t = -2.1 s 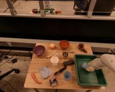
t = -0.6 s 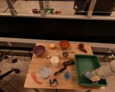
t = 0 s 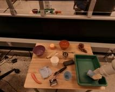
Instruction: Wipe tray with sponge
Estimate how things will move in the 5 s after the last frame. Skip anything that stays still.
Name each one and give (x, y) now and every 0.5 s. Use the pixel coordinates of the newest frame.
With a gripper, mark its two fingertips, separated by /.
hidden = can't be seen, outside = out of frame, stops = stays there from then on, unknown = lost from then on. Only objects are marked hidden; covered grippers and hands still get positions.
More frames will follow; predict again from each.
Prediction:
blue sponge: (91, 74) (89, 68) (90, 64) (89, 62) (85, 62) (85, 66) (86, 71) (88, 75) (92, 76) (92, 72) (89, 65)
robot's right gripper: (94, 73)/(94, 73) (91, 68)/(91, 67) (93, 63)/(93, 63) (90, 61)/(90, 61) (86, 61)/(86, 60) (87, 65)/(87, 64) (88, 70)/(88, 70) (89, 74)/(89, 73) (95, 76)/(95, 75) (94, 71)/(94, 70) (90, 64)/(91, 63)

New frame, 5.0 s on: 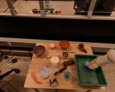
blue sponge: (89, 65) (88, 61) (82, 62) (81, 65) (85, 71) (87, 75) (89, 77) (92, 75) (92, 72) (90, 68) (87, 66)
robot's right gripper: (90, 64)/(91, 63) (89, 60)/(90, 59) (83, 61)/(83, 60) (82, 63)/(82, 63) (87, 69)/(87, 69) (88, 73)/(88, 73) (91, 76)/(90, 75) (94, 75)/(94, 74) (95, 72)/(95, 71) (90, 65)/(90, 65) (88, 60)/(88, 59)

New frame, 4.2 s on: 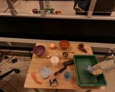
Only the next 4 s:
blue sponge: (91, 70) (89, 67) (86, 65) (84, 62) (85, 64) (87, 66) (87, 66) (87, 66) (86, 69)
robot's right gripper: (93, 69)/(93, 68) (89, 63)/(89, 62) (87, 59)/(87, 59) (85, 61)/(85, 61) (86, 64)/(86, 63) (88, 66)/(88, 65) (88, 68)/(88, 63) (88, 71)/(88, 60) (88, 71)/(88, 60)

